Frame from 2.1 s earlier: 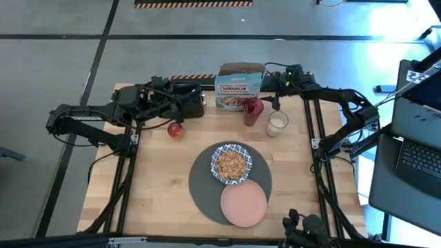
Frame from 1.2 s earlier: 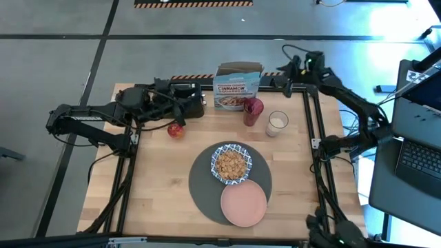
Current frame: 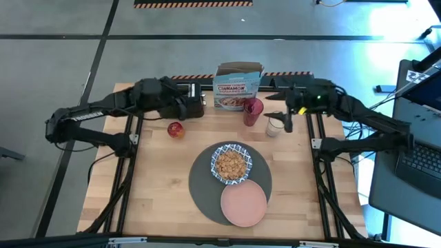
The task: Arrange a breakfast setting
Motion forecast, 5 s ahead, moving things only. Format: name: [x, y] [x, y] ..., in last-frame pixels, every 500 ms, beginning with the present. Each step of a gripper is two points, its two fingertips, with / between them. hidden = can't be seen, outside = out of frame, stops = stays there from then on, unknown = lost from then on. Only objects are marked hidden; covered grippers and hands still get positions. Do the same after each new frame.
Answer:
slice of toast: hidden hidden hidden hidden hidden hidden hidden hidden hidden [172, 90] [190, 115]
robot's left gripper: [189, 92]/[194, 97] [187, 100]/[188, 104] [178, 94]/[181, 100] [171, 86]/[175, 91] [169, 84]/[172, 90] [168, 88]/[171, 94] [170, 91]/[171, 92] [169, 91]/[169, 92] [166, 87]/[167, 88] [166, 88]/[166, 90] [181, 109]/[181, 110]
robot's right gripper: [264, 113]/[265, 100] [248, 121]/[249, 109] stops

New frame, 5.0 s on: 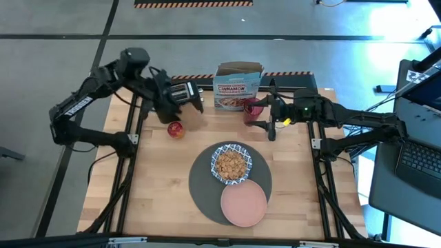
slice of toast: [192, 116] [212, 147] [233, 177] [240, 197] [246, 196] [248, 204] [249, 209] [248, 207] [246, 204] stops
robot's left gripper: [182, 112]/[182, 113] [216, 143]/[216, 144] [227, 171]/[227, 171] [237, 187]/[236, 187] [242, 188]/[242, 188] [246, 197]/[246, 197] [246, 203]/[246, 204] [248, 200]/[249, 203] [246, 210]/[246, 212] [241, 206]/[242, 206] [235, 196]/[235, 196]
robot's right gripper: [247, 120]/[248, 106] [262, 125]/[261, 111] [276, 128]/[275, 114] [277, 128]/[276, 114] [276, 122]/[277, 109] [278, 126]/[278, 112] [284, 127]/[283, 113] [285, 127]/[284, 113] [285, 127]/[284, 113] [286, 129]/[284, 115] [286, 131]/[284, 117]

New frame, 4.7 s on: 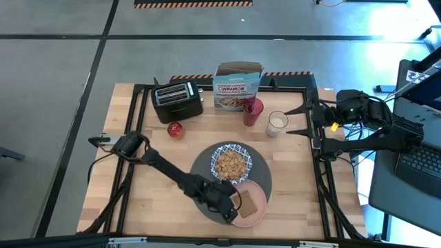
robot's left gripper: [234, 204]/[234, 204] [236, 193]/[236, 193] [243, 174]/[243, 174] [216, 125]/[216, 125] [193, 120]/[193, 120] [200, 129]/[200, 129] stops
robot's right gripper: [286, 131]/[284, 116] [287, 133]/[284, 119] [292, 163]/[283, 151] [263, 187]/[258, 175] [245, 208]/[242, 201] [239, 201]/[239, 200] [241, 193]/[241, 193] [243, 195]/[243, 195] [246, 196]/[246, 196] [254, 196]/[254, 196] [239, 193]/[239, 193]

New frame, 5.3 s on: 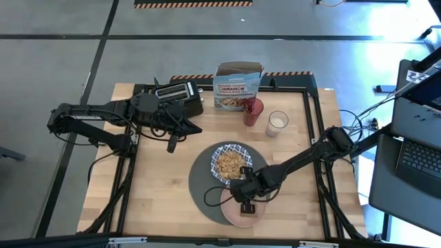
red apple: [176, 130] [176, 130] [176, 130] [176, 130] [176, 130] [176, 130] [176, 130] [179, 129] [184, 127] [186, 127] [191, 124]
robot's left gripper: [202, 131]/[202, 131] [202, 131]/[202, 131] [201, 134]/[201, 134] [193, 121]/[193, 121] [169, 122]/[169, 122] [171, 141]/[171, 141] [169, 139]/[170, 140] [169, 131]/[180, 136] [178, 126]/[191, 130] [182, 131]/[194, 134] [189, 133]/[193, 134]
robot's right gripper: [238, 193]/[238, 193] [244, 191]/[244, 191] [257, 196]/[257, 196] [246, 176]/[246, 176] [220, 151]/[220, 151] [207, 136]/[207, 128] [210, 138]/[208, 129] [212, 143]/[210, 134] [217, 146]/[214, 138] stops

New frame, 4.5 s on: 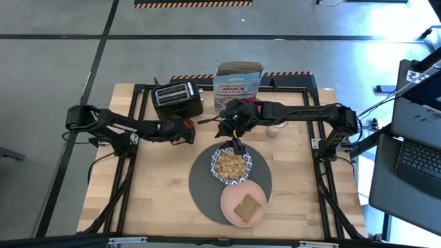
red apple: [186, 127] [191, 124] [197, 120] [201, 119] [198, 123] [196, 127] [196, 127] [198, 128] [201, 131] [215, 132] [227, 164]
robot's left gripper: [182, 131]/[194, 134] [189, 133]/[193, 134] [198, 125]/[206, 130] [202, 110]/[210, 122] [203, 117]/[209, 130] [198, 116]/[206, 128] [193, 119]/[202, 130] [194, 125]/[203, 134] [197, 132]/[206, 139] [216, 123]/[219, 135] [232, 161]/[231, 178]
robot's right gripper: [219, 147]/[216, 139] [219, 146]/[216, 137] [219, 146]/[216, 138] [221, 150]/[218, 142] [225, 146]/[222, 137] [226, 143]/[223, 134] [225, 143]/[223, 134] [225, 143]/[223, 134] [225, 143]/[222, 133] [237, 124]/[237, 113] [262, 134]/[265, 123]

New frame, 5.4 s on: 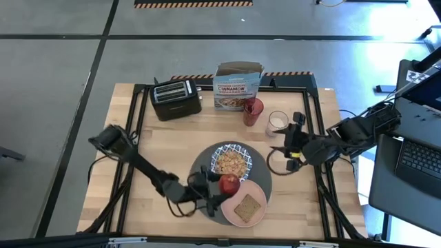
red apple: [229, 184] [239, 195] [240, 196] [240, 195] [236, 196] stops
robot's left gripper: [230, 177]/[233, 193] [240, 189]/[248, 204] [238, 188]/[247, 202] [238, 185]/[247, 200] [238, 185]/[248, 202] [241, 184]/[252, 202] [233, 160]/[254, 175] [226, 94]/[249, 115] [244, 93]/[251, 113] [244, 111]/[249, 125] [223, 91]/[230, 103]
robot's right gripper: [271, 144]/[273, 133] [276, 155]/[276, 143] [278, 157]/[278, 146] [278, 157]/[278, 145] [278, 157]/[278, 145] [278, 157]/[278, 146] [274, 154]/[274, 142] [271, 151]/[272, 139] [267, 139]/[271, 128] [257, 136]/[263, 126] [251, 120]/[253, 109]

